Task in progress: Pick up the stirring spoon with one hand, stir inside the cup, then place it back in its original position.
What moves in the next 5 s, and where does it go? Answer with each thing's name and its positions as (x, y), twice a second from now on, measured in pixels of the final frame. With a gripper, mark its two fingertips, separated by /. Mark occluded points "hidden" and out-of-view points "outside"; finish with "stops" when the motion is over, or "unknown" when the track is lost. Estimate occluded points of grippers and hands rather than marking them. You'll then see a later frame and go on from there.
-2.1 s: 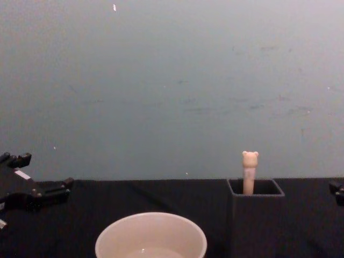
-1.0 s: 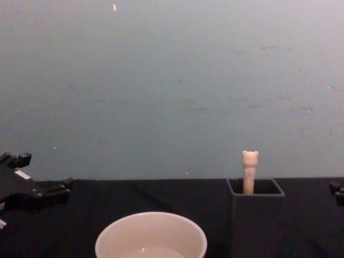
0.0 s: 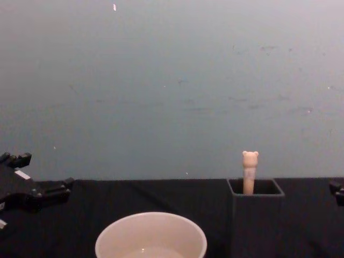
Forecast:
spoon with bear-shaped handle: (248, 203) (248, 203) (248, 203) (248, 203) (248, 203) (248, 203) (248, 203) (247, 203) (249, 197) (253, 186) (257, 168)
robot's right gripper: (336, 187)/outside (331, 175)/outside (301, 168)/(328, 153) (259, 165)/(277, 151) (239, 168)/(255, 153) (232, 177)/(247, 161) (232, 177)/(247, 161) (234, 173)/(243, 164) (240, 170)/(243, 167) (240, 164)/(243, 160) (251, 128)/(255, 124)

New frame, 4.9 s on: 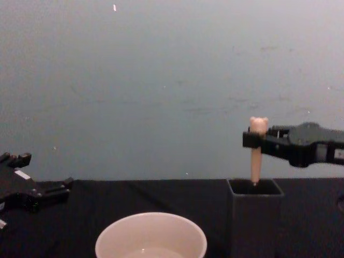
spoon with bear-shaped handle: (255, 177) (266, 131) (261, 103) (215, 132) (180, 164) (167, 191) (161, 210) (156, 217) (161, 220) (167, 222) (169, 219)
robot's right gripper: (247, 139)/(251, 136) (263, 84)/(267, 81) (257, 57)/(262, 53) (192, 84)/(198, 80) (168, 121)/(174, 115) (155, 150)/(162, 144) (148, 172)/(154, 166) (141, 179)/(147, 174) (160, 173)/(166, 167) (162, 180)/(168, 174) (126, 192)/(133, 185)

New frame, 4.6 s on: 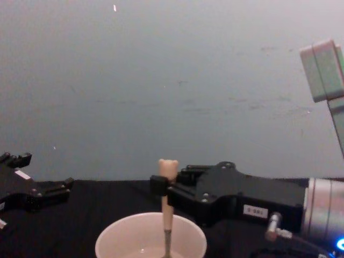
spoon with bear-shaped handle: (168, 223) (169, 218) (170, 212) (171, 207) (166, 219) (137, 226) (147, 209) (163, 205) (175, 212) (144, 228) (157, 219)
robot's right gripper: (156, 183)/(163, 177) (122, 191)/(129, 185) (130, 170)/(137, 165) (160, 168)/(167, 163) (157, 176)/(163, 171) (124, 186)/(131, 180) (136, 170)/(142, 165) (153, 166)/(159, 161) (166, 171)/(172, 166) (134, 188)/(140, 181) (129, 169)/(136, 164)

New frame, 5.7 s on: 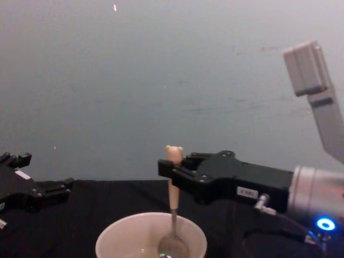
spoon with bear-shaped handle: (174, 205) (167, 223) (137, 217) (152, 204) (167, 174) (190, 144) (225, 116) (252, 111) (257, 144) (260, 172) (262, 185)
robot's right gripper: (164, 166)/(170, 161) (158, 182)/(164, 176) (126, 176)/(133, 171) (142, 165)/(148, 160) (153, 147)/(160, 143) (182, 95)/(189, 91) (222, 71)/(228, 67) (253, 65)/(258, 61) (257, 96)/(263, 91) (255, 135)/(261, 131) (256, 153)/(263, 150)

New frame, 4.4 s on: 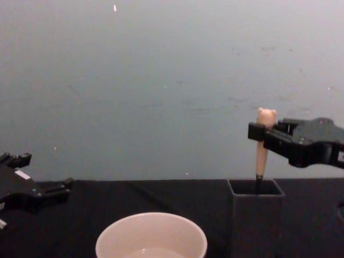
spoon with bear-shaped handle: (260, 170) (261, 182) (263, 195) (264, 201) (265, 202) stops
robot's right gripper: (254, 130)/(260, 126) (256, 151)/(263, 147) (258, 159)/(265, 157) (257, 171)/(264, 168) (252, 171)/(266, 166) (244, 173)/(273, 162) (251, 123)/(287, 113) (301, 129)/(342, 121) (294, 186)/(333, 175) (294, 182)/(334, 171) (295, 180)/(335, 170)

